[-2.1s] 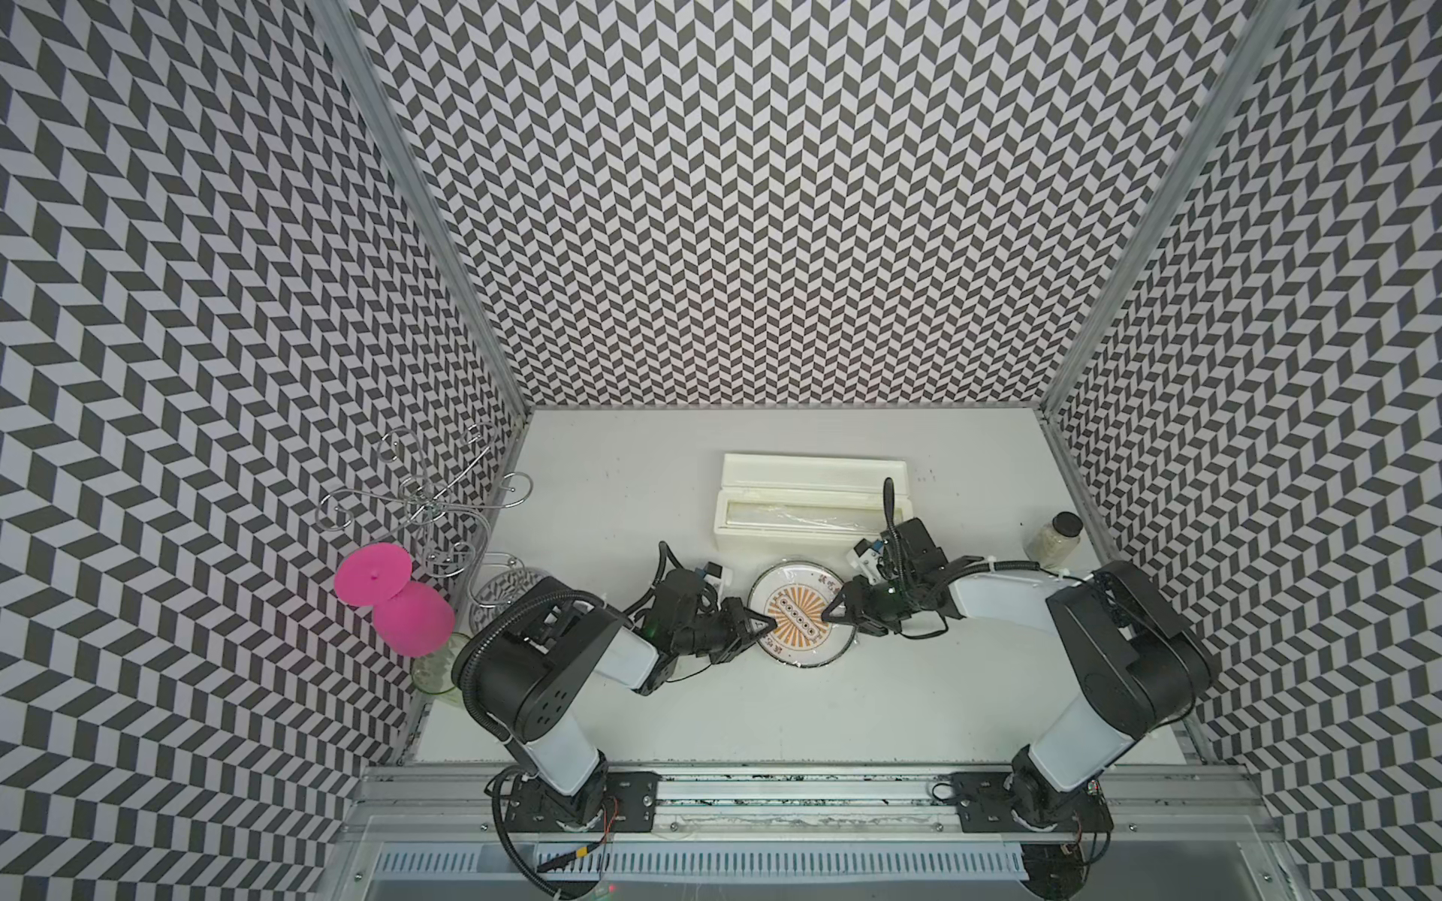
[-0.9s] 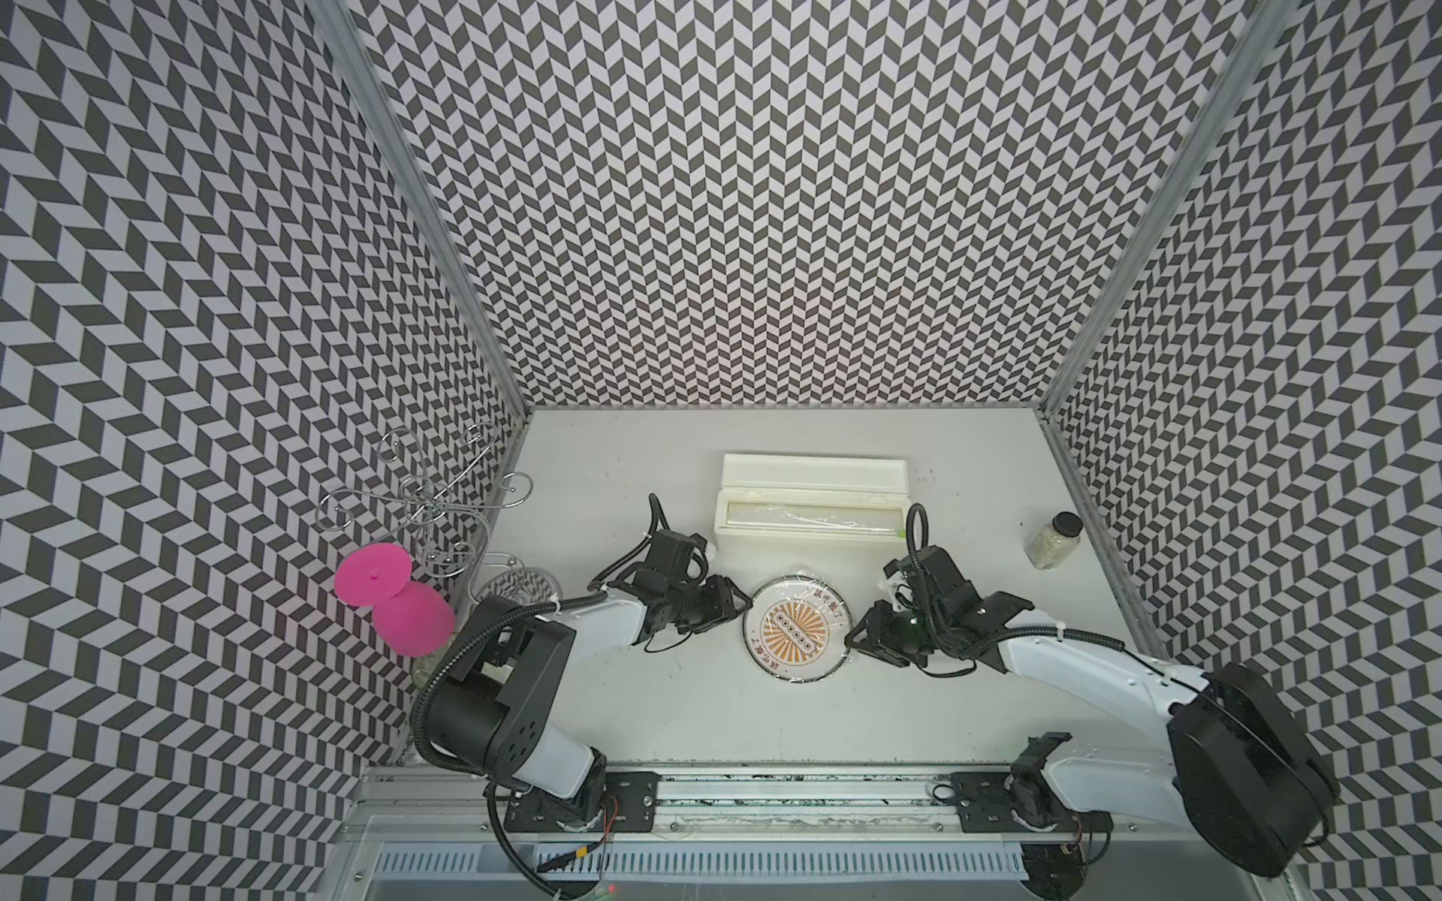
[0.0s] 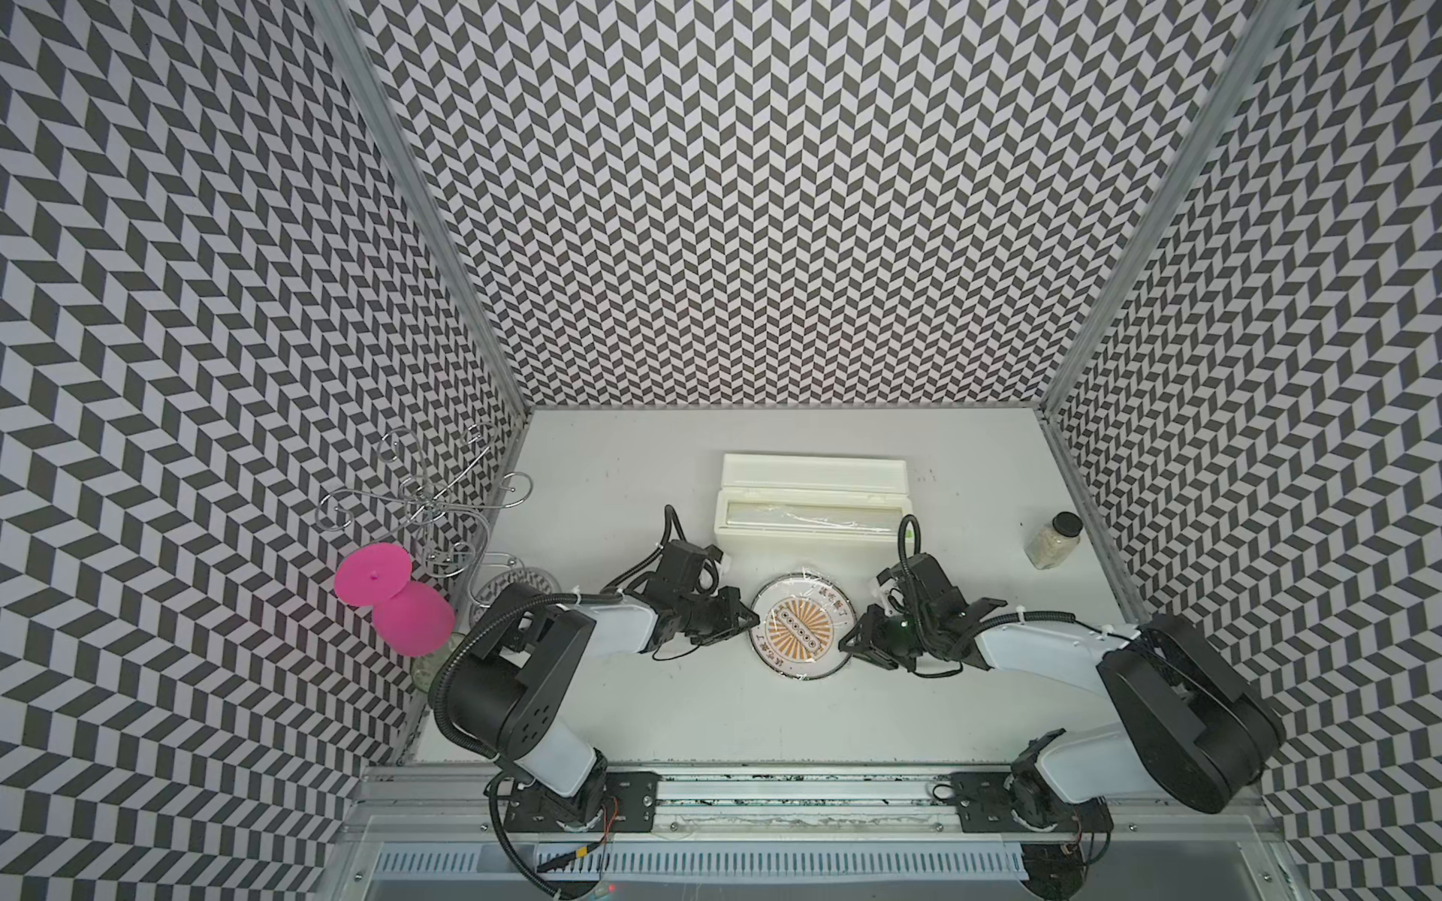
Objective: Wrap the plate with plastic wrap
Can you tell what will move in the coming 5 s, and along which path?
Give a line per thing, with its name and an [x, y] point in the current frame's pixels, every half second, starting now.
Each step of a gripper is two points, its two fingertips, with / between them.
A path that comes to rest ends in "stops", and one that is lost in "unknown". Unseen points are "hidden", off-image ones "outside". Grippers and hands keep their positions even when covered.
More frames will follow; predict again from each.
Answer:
robot's left gripper: [758, 624]/[760, 624] [766, 641]/[767, 640] [770, 666]/[777, 662] [732, 591]/[755, 586] [737, 587]/[753, 585] [751, 580]/[751, 580] [742, 585]/[743, 585] [732, 594]/[739, 594] [728, 549]/[755, 554] [741, 589]/[768, 597] [751, 612]/[774, 615]
robot's right gripper: [837, 647]/[847, 653] [843, 640]/[852, 645] [843, 622]/[849, 623] [834, 621]/[838, 621] [828, 621]/[833, 621] [827, 619]/[832, 619] [825, 618]/[829, 617] [832, 624]/[834, 624] [830, 623]/[832, 623] [830, 624]/[831, 624] [831, 641]/[832, 642]

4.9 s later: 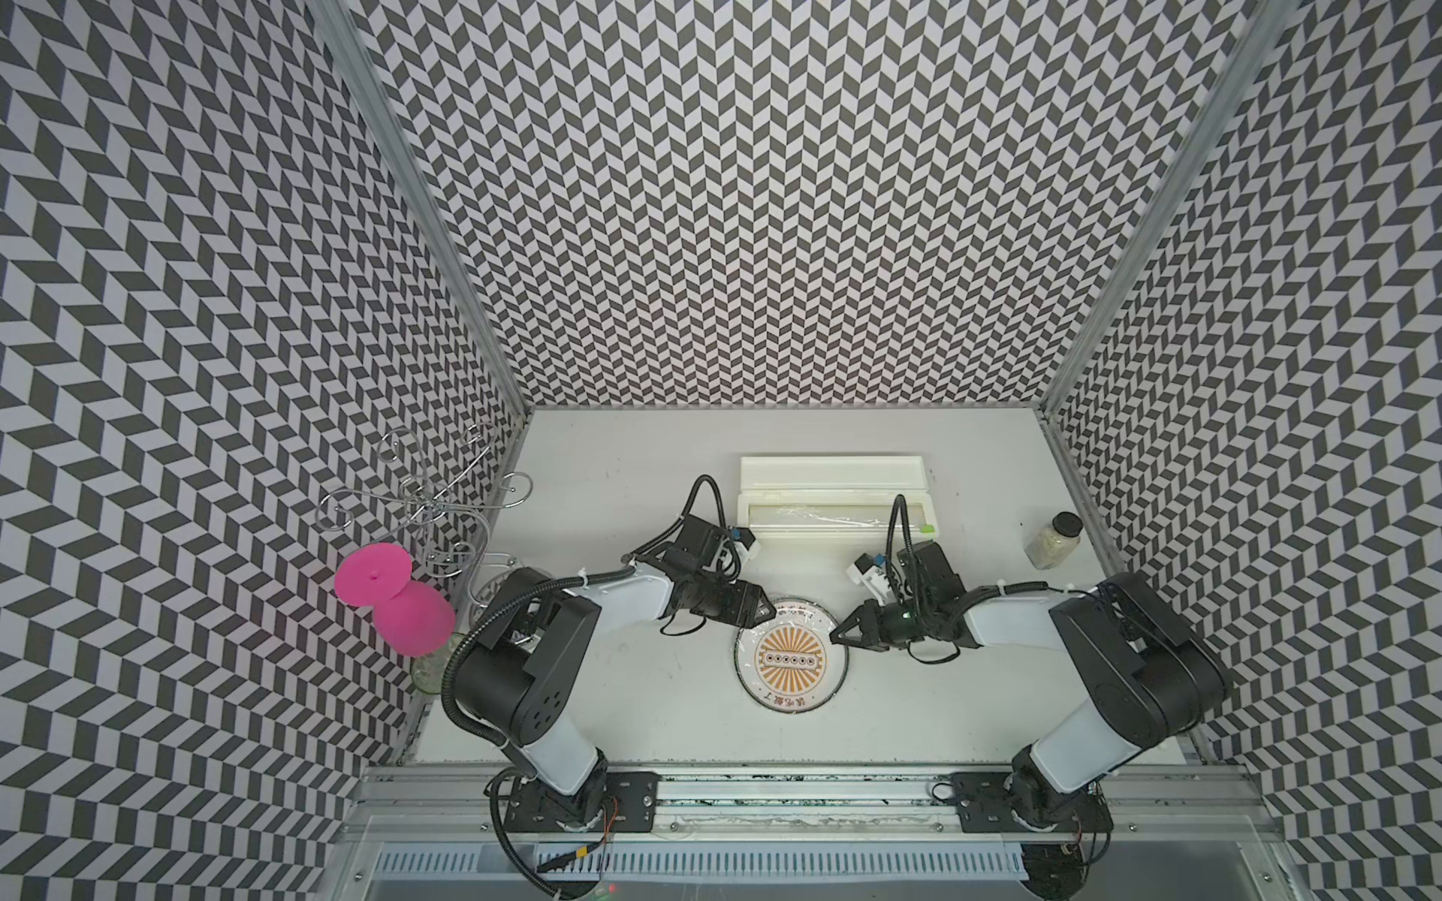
round plate with orange pattern: [791, 653] [793, 642] [793, 624] [797, 619] [808, 622] stops
robot's left gripper: [750, 609]/[774, 614] [756, 618]/[775, 618] [770, 594]/[771, 593] [765, 591]/[775, 585] [741, 626]/[756, 613] [735, 622]/[754, 612] [711, 553]/[737, 555] [570, 536]/[611, 521] [542, 542]/[598, 521] [559, 526]/[615, 515] [565, 522]/[621, 512]
robot's right gripper: [830, 639]/[832, 639] [835, 630]/[836, 631] [834, 610]/[835, 610] [841, 609]/[841, 610] [851, 623]/[851, 624] [854, 619]/[862, 625] [868, 558]/[896, 564] [960, 522]/[1022, 535] [967, 530]/[1027, 542] [967, 514]/[1027, 526] [965, 515]/[1025, 527]

